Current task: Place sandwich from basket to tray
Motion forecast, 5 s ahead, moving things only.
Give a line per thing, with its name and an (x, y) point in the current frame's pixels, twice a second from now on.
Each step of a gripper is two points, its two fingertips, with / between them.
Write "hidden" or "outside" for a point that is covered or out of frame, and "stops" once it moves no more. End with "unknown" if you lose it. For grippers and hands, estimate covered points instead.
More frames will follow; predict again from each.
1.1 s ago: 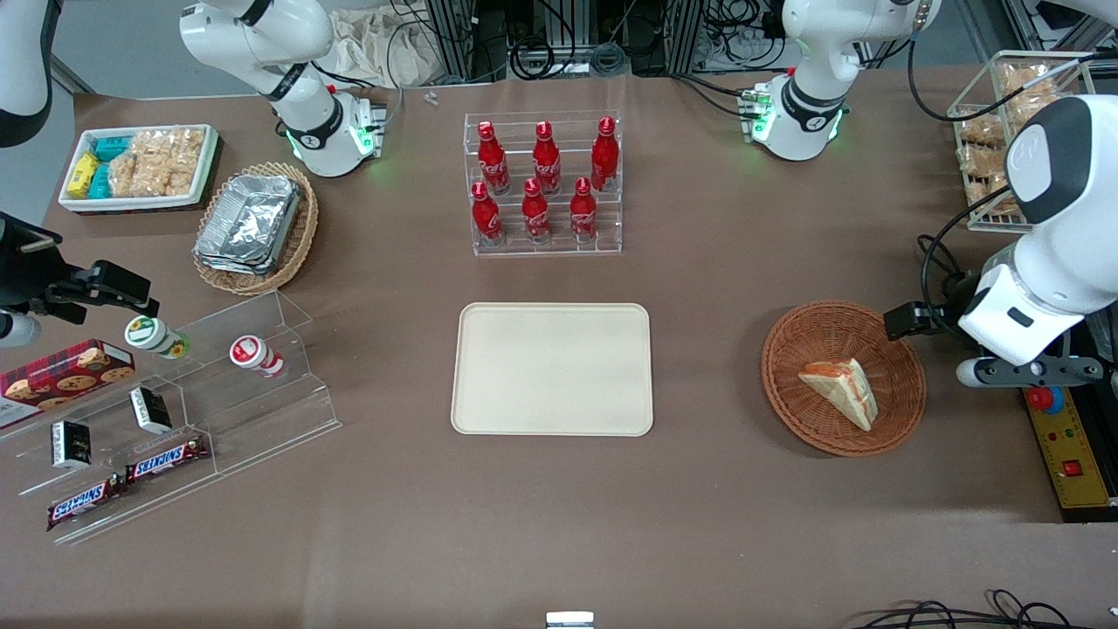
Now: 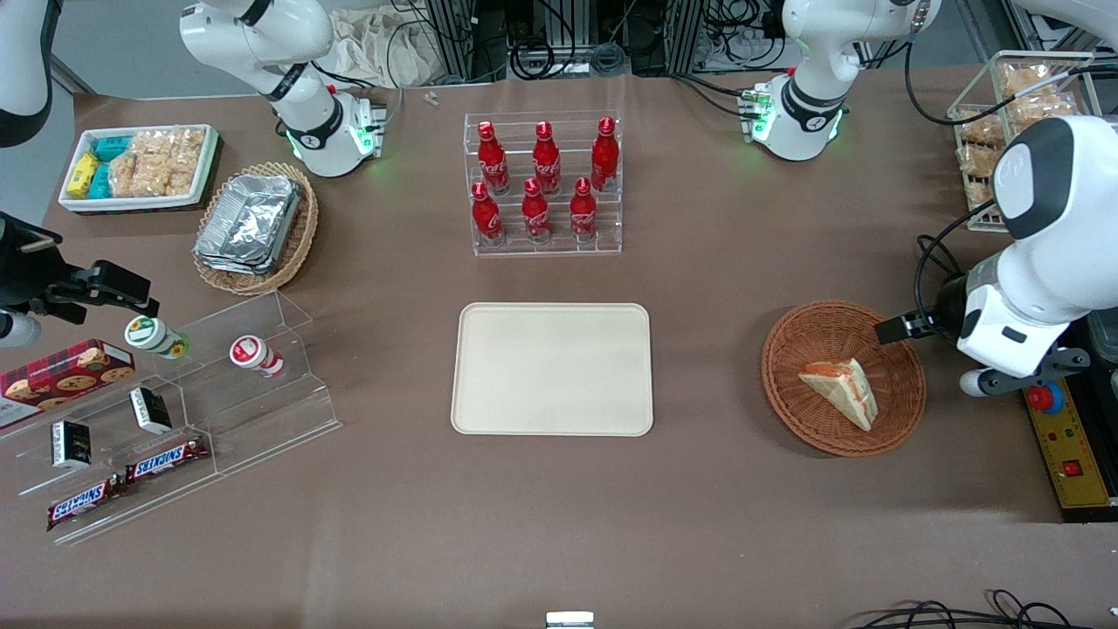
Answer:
wrapped triangular sandwich: (842, 390) (842, 390) (842, 390) (842, 390) (842, 390) (842, 390) (843, 390) (847, 392) (852, 395) (883, 386) (867, 351)
gripper: (884, 346)/(941, 329) (869, 367)/(918, 344) (851, 400)/(892, 371) (838, 403)/(875, 373) (838, 400)/(873, 368) (836, 395)/(870, 364) (836, 397)/(867, 364) (841, 394)/(853, 379) (850, 395)/(856, 387) (893, 388)/(899, 381) (880, 338)/(889, 334)

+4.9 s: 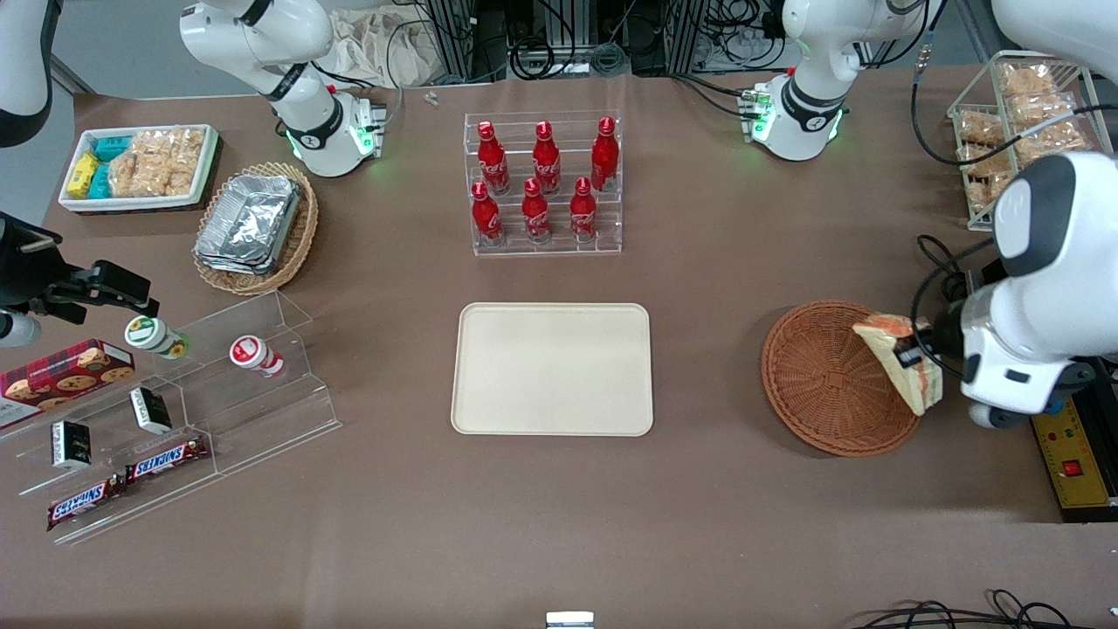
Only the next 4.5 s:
wrapped triangular sandwich: (903, 358) (777, 332) hidden hidden hidden (622, 356) hidden (622, 356) stops
gripper: (905, 352)/(914, 347) (773, 324)/(783, 322) (659, 336)/(668, 335) (624, 340)/(632, 340) (623, 342)/(631, 343) (616, 342)/(634, 343) (602, 344)/(650, 345) (656, 350)/(711, 343) (767, 316)/(830, 313) (863, 281)/(928, 290)

